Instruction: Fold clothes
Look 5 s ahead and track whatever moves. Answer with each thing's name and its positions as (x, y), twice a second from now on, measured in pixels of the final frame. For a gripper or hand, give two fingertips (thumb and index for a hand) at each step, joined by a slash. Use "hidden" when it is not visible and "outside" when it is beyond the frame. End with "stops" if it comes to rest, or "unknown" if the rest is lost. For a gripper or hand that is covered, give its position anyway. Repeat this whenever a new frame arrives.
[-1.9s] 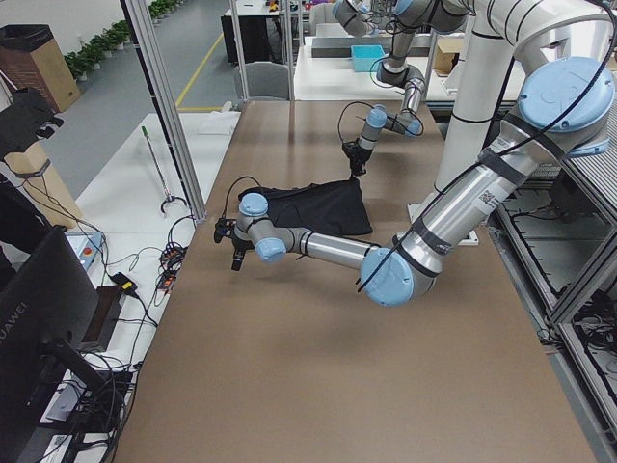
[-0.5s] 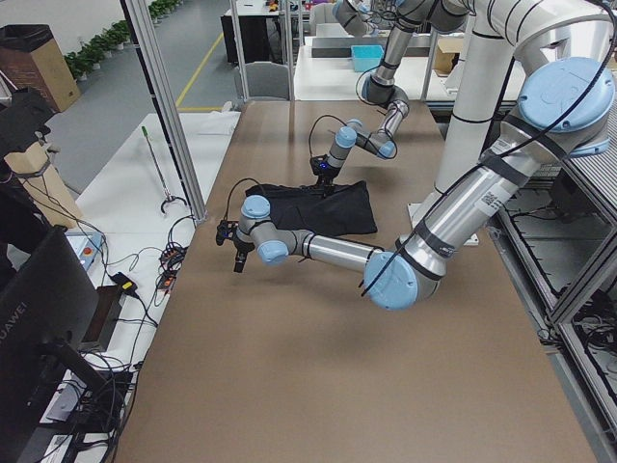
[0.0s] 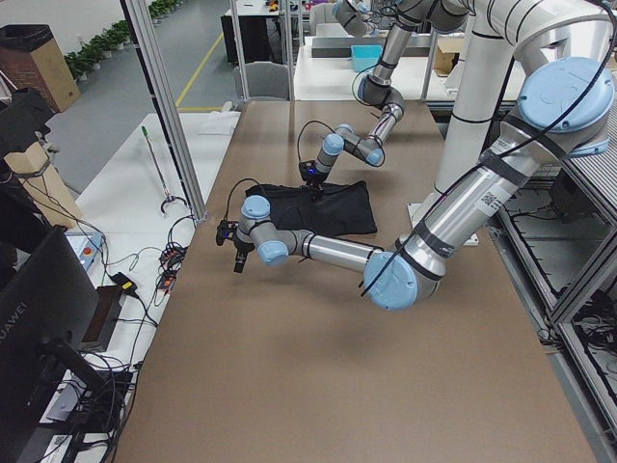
left gripper: (237, 273)/(240, 269) (238, 273)/(241, 269) (238, 273)/(241, 269) (254, 267)/(258, 264) (282, 258)/(285, 255) (343, 244)/(344, 240) (371, 236)/(371, 231) (371, 233)/(371, 230) (371, 231)/(371, 228) (374, 227)/(374, 224) (381, 223)/(381, 220)
right gripper: (313, 202)/(317, 198) (306, 190)/(311, 186) (299, 179)/(305, 175) (299, 176)/(303, 173) (300, 175)/(303, 171) (300, 170)/(303, 166) (300, 168)/(303, 164) (300, 168)/(303, 164) (301, 168)/(304, 164) (312, 174)/(315, 170) (335, 187)/(338, 183)

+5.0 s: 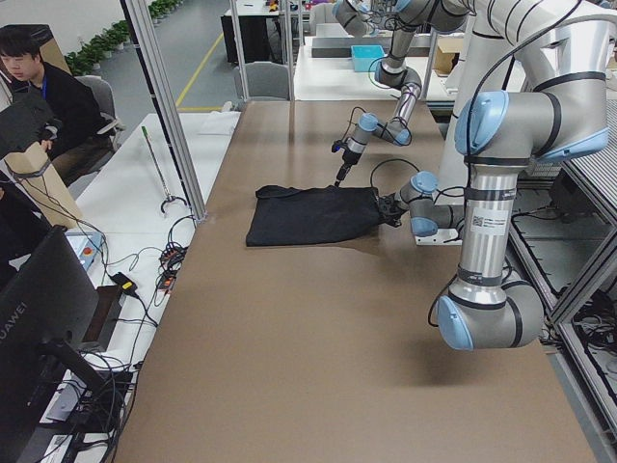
black shirt: (314, 215) (314, 215) (314, 215) (314, 215) (316, 215) (320, 214) (320, 214) (315, 215) (311, 216) (306, 216) (301, 217)
left gripper: (381, 223)/(381, 220) (381, 223)/(381, 220) (381, 223)/(381, 220) (381, 223)/(381, 220) (383, 220)/(383, 217) (387, 213)/(387, 210) (372, 206)/(373, 204) (340, 201)/(342, 199) (311, 197)/(314, 196) (295, 202)/(298, 200) (278, 206)/(281, 204)
right gripper: (335, 187)/(337, 183) (345, 190)/(348, 186) (354, 192)/(357, 188) (358, 191)/(360, 188) (363, 188)/(365, 186) (372, 183)/(374, 181) (365, 180)/(367, 178) (345, 177)/(347, 175) (326, 174)/(329, 172) (318, 172)/(321, 170) (310, 170)/(313, 168)
hand on the left: (46, 144)/(44, 151) (64, 148)/(63, 158) (80, 150)/(82, 161) (91, 131)/(97, 139) (106, 122)/(113, 129) (124, 126)/(130, 134) (133, 126)/(138, 136) stops
hand on the right: (50, 143)/(48, 150) (66, 147)/(65, 156) (82, 149)/(82, 160) (96, 133)/(96, 143) (111, 121)/(112, 130) (128, 116)/(133, 124) (136, 116)/(142, 124) (137, 119)/(141, 130) (138, 122)/(140, 134) stops

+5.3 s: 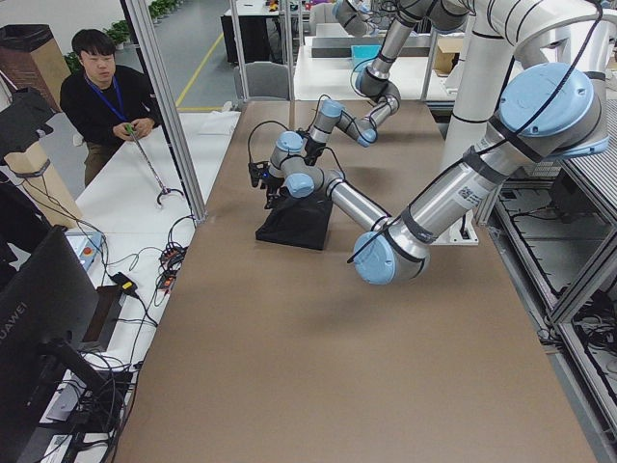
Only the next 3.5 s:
green-handled reacher tool: (151, 167) (151, 167) (149, 166) (142, 163) (138, 157) (140, 145) (152, 142) (190, 159)
left gripper: (267, 208)/(270, 206) (268, 215)/(271, 212) (268, 220)/(271, 217) (268, 224)/(272, 220) (261, 241)/(266, 237) (246, 277)/(251, 273) (235, 302)/(240, 297) outside
right gripper: (305, 169)/(308, 167) (307, 178)/(310, 176) (298, 181)/(302, 179) (269, 174)/(273, 171) (257, 162)/(262, 158) (268, 142)/(273, 139) (281, 115)/(287, 114) (298, 73)/(304, 72)
hand on the left: (128, 124)/(134, 133) (128, 124)/(134, 134) (124, 125)/(130, 135) (110, 128)/(116, 138) (100, 128)/(108, 139) (96, 127)/(104, 137) (104, 128)/(112, 138) (136, 135)/(142, 144)

